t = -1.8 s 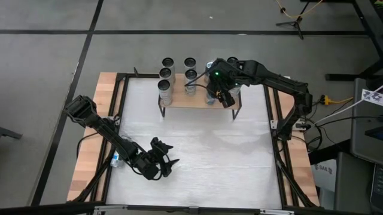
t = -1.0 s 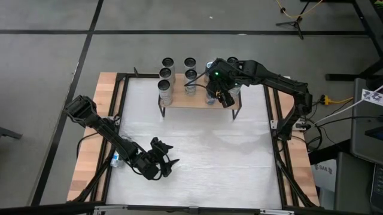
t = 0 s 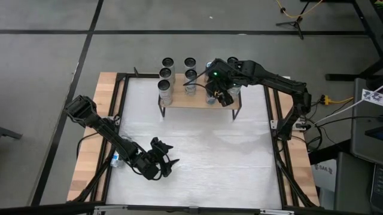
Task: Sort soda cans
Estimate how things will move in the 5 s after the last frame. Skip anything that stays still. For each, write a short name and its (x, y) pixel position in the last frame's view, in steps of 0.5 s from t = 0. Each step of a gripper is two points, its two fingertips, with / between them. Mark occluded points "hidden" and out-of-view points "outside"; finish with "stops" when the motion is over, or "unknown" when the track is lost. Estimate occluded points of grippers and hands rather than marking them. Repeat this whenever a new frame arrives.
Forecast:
robot's left gripper: (174, 148)/(179, 159) (174, 148)/(179, 159) (175, 148)/(180, 160) (169, 144)/(174, 154) (136, 156)/(145, 161) (115, 147)/(127, 153) (118, 144)/(130, 150) (117, 145)/(129, 151) (117, 147)/(129, 152) stops
robot's right gripper: (214, 97)/(209, 82) (214, 96)/(208, 82) (212, 101)/(205, 86) (213, 124)/(206, 108) (227, 155)/(216, 140) (226, 156)/(218, 141) stops

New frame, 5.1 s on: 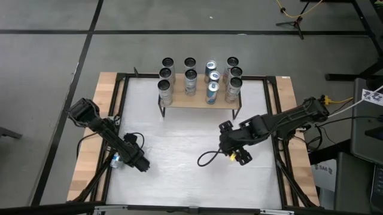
silver can with black lid: (119, 158) (135, 155) (171, 141) (190, 119) (193, 102) (191, 95) stops
robot's left gripper: (118, 149)/(127, 152) (132, 151)/(140, 154) (169, 144)/(176, 148) (190, 118)/(198, 124) (189, 99)/(198, 103) (186, 93)/(195, 97) (189, 91)/(198, 95) stops
robot's right gripper: (230, 155)/(222, 140) (241, 150)/(236, 134) (242, 151)/(238, 134) (237, 153)/(234, 136) stops

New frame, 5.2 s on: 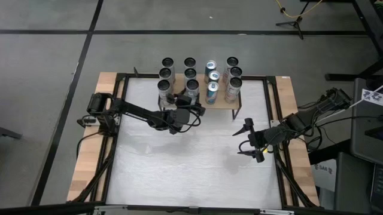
robot's left gripper: (187, 88)/(199, 93) (187, 90)/(200, 96) (187, 88)/(201, 95) (191, 82)/(205, 92) (191, 86)/(206, 98) (204, 101)/(214, 114) (171, 81)/(174, 85) (130, 81)/(130, 81) (135, 98)/(135, 98) (136, 102)/(136, 102) (144, 105)/(144, 105)
robot's right gripper: (237, 153)/(233, 137) (237, 153)/(233, 137) (237, 153)/(233, 137) (237, 153)/(233, 137) (237, 153)/(233, 137) (236, 153)/(232, 137) (245, 141)/(242, 127) (264, 110)/(264, 109) (273, 106)/(273, 105) (267, 113)/(267, 112) (256, 123)/(256, 123)

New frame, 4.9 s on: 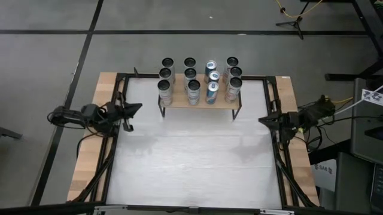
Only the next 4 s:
robot's left gripper: (143, 105)/(143, 105) (148, 105)/(148, 105) (151, 111)/(151, 111) stops
robot's right gripper: (258, 121)/(258, 121) (250, 128)/(250, 127) (246, 129)/(246, 129) (240, 125)/(240, 124) (240, 122)/(240, 121) stops

